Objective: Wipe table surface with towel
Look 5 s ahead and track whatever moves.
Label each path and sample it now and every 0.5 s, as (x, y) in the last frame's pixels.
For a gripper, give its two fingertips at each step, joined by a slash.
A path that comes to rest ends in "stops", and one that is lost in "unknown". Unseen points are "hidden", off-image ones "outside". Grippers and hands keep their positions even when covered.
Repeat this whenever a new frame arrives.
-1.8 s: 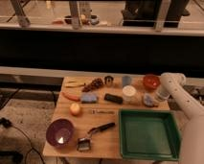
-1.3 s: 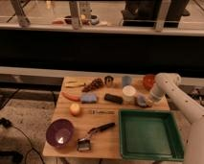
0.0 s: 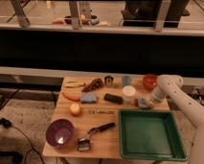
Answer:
blue-gray towel: (144, 102) (145, 102) (149, 101) (153, 100) (152, 99) (149, 97) (147, 99) (146, 100) (151, 100) (154, 99) (153, 97)
robot's right gripper: (149, 105)/(149, 104) (151, 104)/(151, 103) (155, 103)/(155, 102) (158, 103)/(159, 102) (157, 101)/(158, 101) (154, 100)/(155, 99) (151, 101)/(151, 100) (151, 102)/(151, 101) (157, 103)/(157, 102) (160, 102)/(161, 101) (158, 99)/(158, 98)

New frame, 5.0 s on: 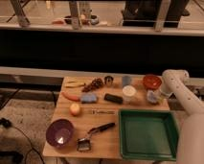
blue-gray towel: (153, 97) (148, 97) (150, 98) (152, 99) (151, 99) (148, 98) (148, 98) (148, 99) (148, 100) stops
robot's right gripper: (158, 99)/(158, 98) (152, 99)/(153, 98) (151, 102)/(151, 102) (156, 102)/(156, 101) (155, 100)/(155, 99) (153, 100)/(153, 99) (154, 100)/(154, 99) (153, 104)/(155, 97) (152, 108)/(156, 91) stops

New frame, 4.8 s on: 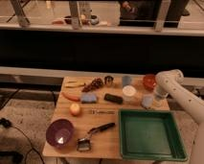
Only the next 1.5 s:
robot's right gripper: (152, 108)/(156, 92) (152, 106)/(157, 90) (152, 102)/(157, 86) (151, 99)/(157, 82)

